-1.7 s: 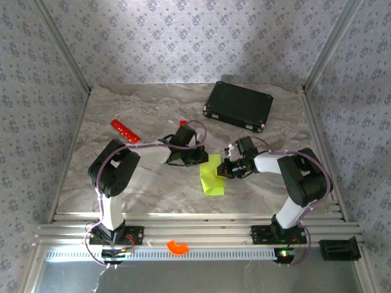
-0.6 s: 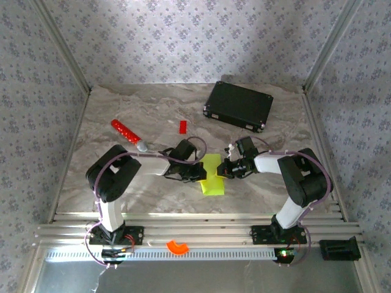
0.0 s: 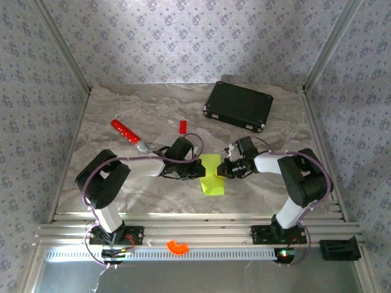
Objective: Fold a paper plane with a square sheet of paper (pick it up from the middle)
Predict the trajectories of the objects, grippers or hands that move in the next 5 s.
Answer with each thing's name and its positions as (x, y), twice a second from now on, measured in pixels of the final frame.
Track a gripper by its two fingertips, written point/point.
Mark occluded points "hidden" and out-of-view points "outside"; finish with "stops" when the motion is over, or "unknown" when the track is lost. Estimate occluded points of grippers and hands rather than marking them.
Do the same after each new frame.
robot's left gripper: (205, 175)/(205, 175) (205, 177)/(205, 177) (202, 181)/(203, 181) (203, 178)/(203, 178) (205, 182)/(205, 181) (200, 182)/(201, 182) (204, 183)/(204, 183) (200, 183)/(200, 183) (206, 184)/(206, 184) (199, 189)/(199, 189) (204, 180)/(204, 180)

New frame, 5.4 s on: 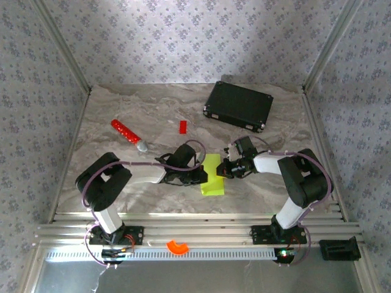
robot's left gripper: (207, 180)/(208, 180) (205, 183)/(205, 183) (208, 180)/(208, 180) (205, 189)/(205, 189) (199, 190)/(199, 190) (208, 186)/(208, 186) (201, 193)/(201, 193) (206, 186)/(206, 186) (205, 193)/(205, 193) (196, 197)/(196, 197) (203, 156)/(203, 156)
robot's right gripper: (217, 175)/(217, 175) (217, 175)/(217, 175) (217, 175)/(217, 175) (217, 175)/(217, 175) (217, 175)/(217, 175) (217, 175)/(217, 175) (217, 175)/(217, 175) (217, 175)/(217, 175) (217, 175)/(217, 175) (217, 175)/(217, 175) (219, 162)/(225, 163)

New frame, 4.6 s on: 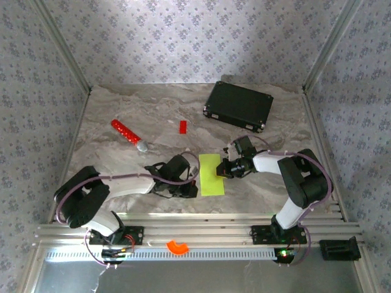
robot's left gripper: (196, 194)/(196, 194) (205, 154)/(205, 154) (205, 158)/(205, 158) (205, 159)/(205, 159) (205, 159)/(205, 159) (205, 159)/(205, 159) (205, 159)/(205, 159) (206, 159)/(206, 159) (202, 155)/(209, 153) (208, 172)/(217, 177) (211, 180)/(220, 193)
robot's right gripper: (217, 174)/(217, 174) (221, 164)/(228, 166) (221, 184)/(228, 188) (218, 188)/(226, 192) (218, 189)/(225, 193) (216, 180)/(222, 185) (218, 175)/(221, 178) (219, 173)/(220, 174) (220, 174)/(220, 174) (219, 170)/(220, 170) (219, 169)/(220, 170)

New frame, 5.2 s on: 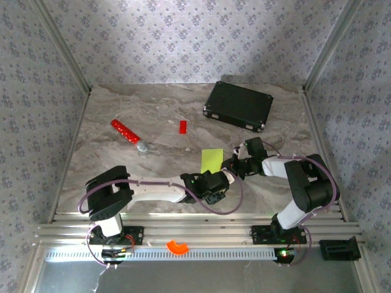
robot's left gripper: (211, 178)/(219, 191) (211, 176)/(219, 191) (212, 177)/(219, 192) (211, 178)/(217, 193) (210, 177)/(217, 192) (212, 177)/(218, 191) (213, 178)/(218, 189) (215, 180)/(217, 185) (216, 183)/(216, 183) (213, 177)/(214, 178) (219, 178)/(219, 178)
robot's right gripper: (219, 170)/(220, 170) (220, 170)/(220, 171) (219, 170)/(220, 170) (220, 170)/(220, 170) (220, 170)/(220, 170) (220, 170)/(221, 170) (221, 170)/(221, 170) (221, 170)/(221, 171) (221, 169)/(224, 171) (239, 166)/(244, 169) (234, 175)/(234, 176)

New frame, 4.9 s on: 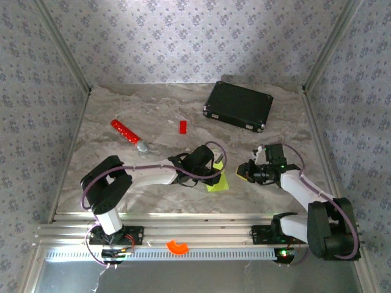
robot's left gripper: (219, 177)/(219, 178) (218, 178)/(218, 178) (216, 177)/(216, 177) (211, 178)/(211, 178) (208, 179)/(209, 179) (207, 178)/(208, 178) (207, 178)/(208, 178) stops
robot's right gripper: (236, 173)/(237, 174) (225, 181)/(225, 181) (226, 183)/(226, 183) (226, 182)/(226, 182) (226, 182)/(226, 182) (226, 182)/(226, 182) (226, 182)/(226, 182) (226, 182)/(226, 182) (227, 182)/(227, 182) (227, 179)/(228, 180) (223, 181)/(224, 181)

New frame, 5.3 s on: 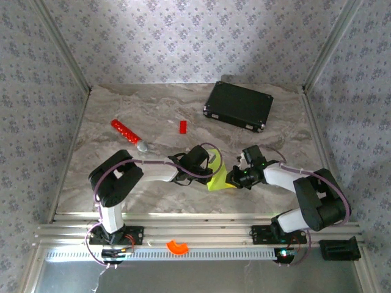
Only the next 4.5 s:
robot's right gripper: (226, 182)/(227, 183) (223, 167)/(223, 167) (215, 170)/(216, 170) (219, 170)/(219, 170) (225, 166)/(225, 167) (226, 160)/(226, 160) (224, 172)/(224, 172) (221, 168)/(221, 168) (222, 173)/(222, 173) (221, 173)/(221, 173)

